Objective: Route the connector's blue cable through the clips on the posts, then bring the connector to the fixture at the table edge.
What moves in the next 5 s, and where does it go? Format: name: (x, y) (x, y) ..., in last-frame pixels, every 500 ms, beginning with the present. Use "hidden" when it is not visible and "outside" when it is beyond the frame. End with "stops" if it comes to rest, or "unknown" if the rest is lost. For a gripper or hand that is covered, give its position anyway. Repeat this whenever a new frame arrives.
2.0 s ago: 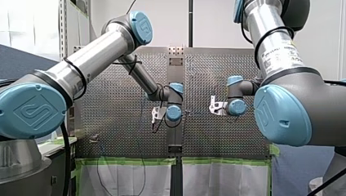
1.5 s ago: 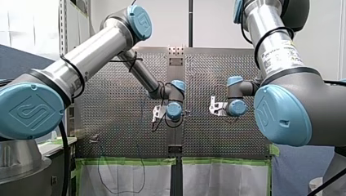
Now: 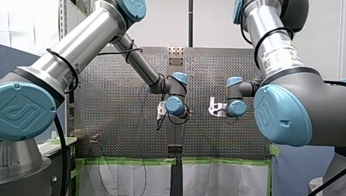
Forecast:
blue cable with connector: (143, 125) (143, 125) (143, 125) (143, 125) (143, 125) (143, 125) (143, 125) (144, 123) (144, 118) (144, 114) (144, 111)
robot's left gripper: (185, 113) (185, 114) (188, 107) (183, 97) (180, 88) (175, 79) (167, 92) (160, 108) (150, 120) (144, 123) (145, 119)
robot's right gripper: (223, 112) (222, 112) (222, 113) (221, 113) (221, 113) (220, 113) (220, 113) (224, 103) (229, 82) (240, 76) (247, 79)

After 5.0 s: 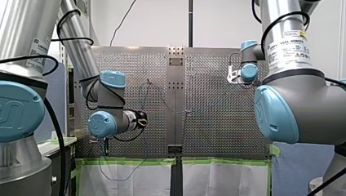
robot's right gripper: (247, 79) (250, 83) (253, 84) (257, 83) stops

